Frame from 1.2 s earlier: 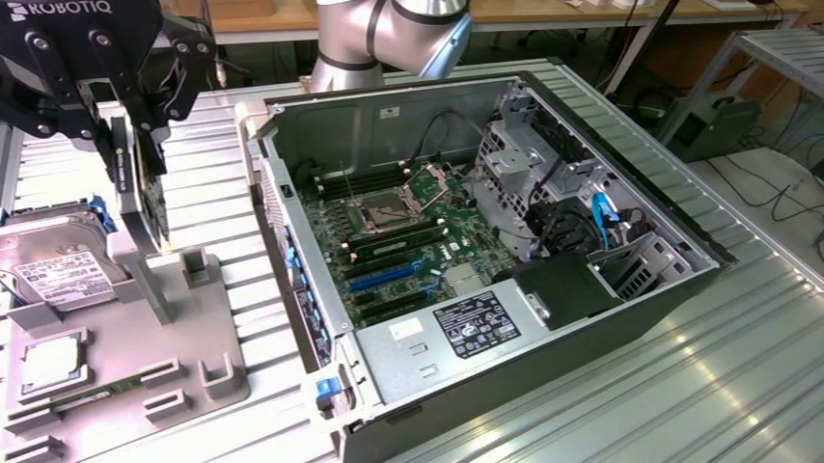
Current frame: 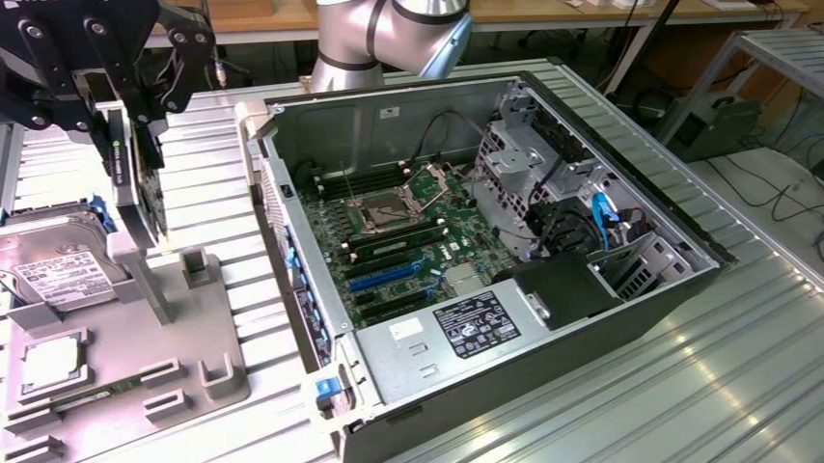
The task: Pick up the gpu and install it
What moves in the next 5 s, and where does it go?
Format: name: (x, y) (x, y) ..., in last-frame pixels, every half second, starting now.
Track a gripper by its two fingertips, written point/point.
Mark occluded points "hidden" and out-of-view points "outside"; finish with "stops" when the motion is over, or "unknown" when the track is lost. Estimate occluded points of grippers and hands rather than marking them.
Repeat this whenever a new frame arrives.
black graphics card: (133, 172) (143, 169) (154, 166) (164, 163) (175, 159) (184, 157) (192, 155) (200, 153) (208, 152) (214, 151) (221, 150)
gripper: (153, 162)/(123, 167) (162, 161)/(133, 166) (169, 161)/(139, 166) (181, 159)/(152, 164) (194, 157)/(166, 162) (202, 156)/(174, 161) (209, 155)/(182, 159) (216, 154)/(189, 158) (222, 153)/(195, 157) (228, 152)/(202, 156) (233, 151)/(207, 155)

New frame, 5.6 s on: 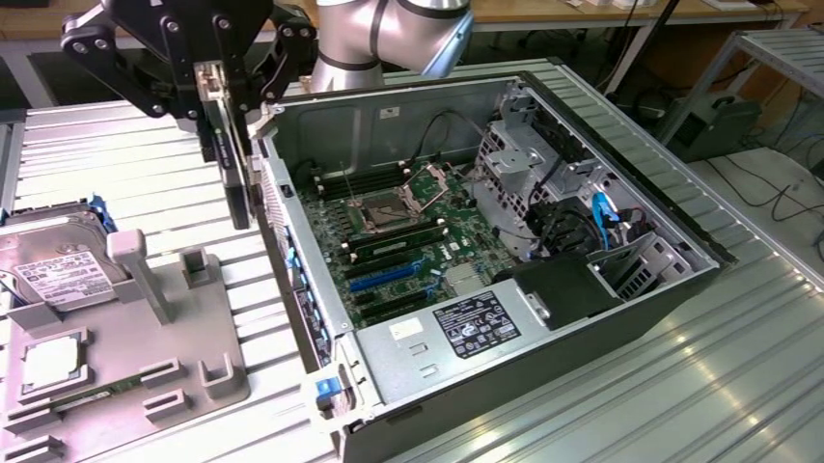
black graphics card: (229, 149) (236, 148) (243, 147) (250, 146) (257, 146) (263, 145) (268, 144) (273, 143) (277, 142) (283, 141) (288, 140)
gripper: (241, 150)/(215, 154) (251, 148)/(225, 152) (257, 147)/(232, 151) (261, 146)/(236, 151) (266, 146)/(241, 150) (271, 145)/(246, 149) (276, 144)/(251, 148) (280, 144)/(256, 148) (284, 143)/(260, 147) (289, 142)/(265, 146) (295, 142)/(271, 146)

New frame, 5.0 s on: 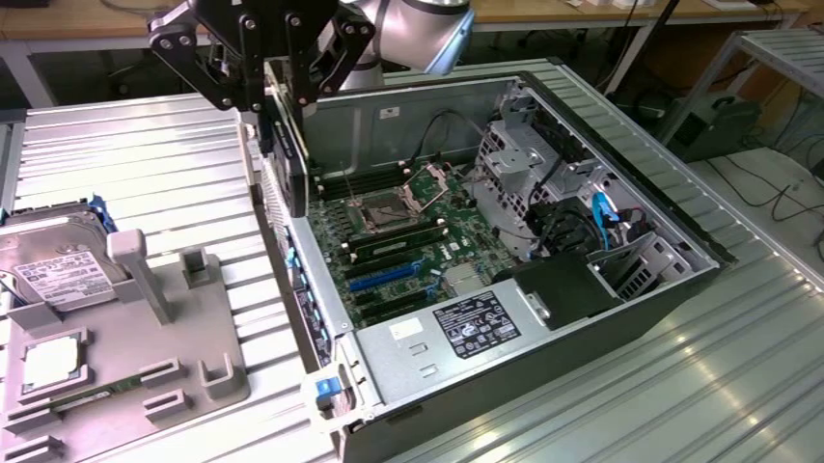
black graphics card: (288, 140) (295, 139) (301, 139) (308, 138) (314, 138) (321, 138) (324, 137) (329, 136) (335, 135) (339, 135) (343, 134)
gripper: (295, 142)/(271, 146) (301, 141)/(277, 145) (306, 140)/(282, 144) (311, 140)/(288, 143) (316, 139)/(293, 143) (321, 138)/(299, 142) (326, 138)/(303, 141) (331, 137)/(309, 141) (335, 137)/(313, 140) (339, 136)/(317, 140) (343, 136)/(321, 139)

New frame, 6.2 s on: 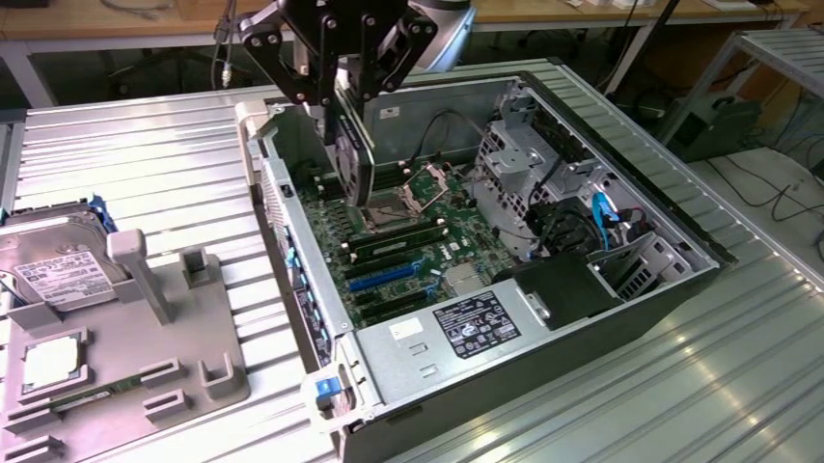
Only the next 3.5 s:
black graphics card: (353, 134) (358, 133) (363, 132) (368, 132) (373, 132) (378, 131) (388, 130) (401, 129)
gripper: (352, 135)/(331, 138) (356, 134)/(334, 138) (361, 134)/(340, 138) (365, 133)/(345, 137) (369, 133)/(349, 137) (375, 132)/(354, 136) (385, 131)/(365, 134) (395, 129)/(376, 133)

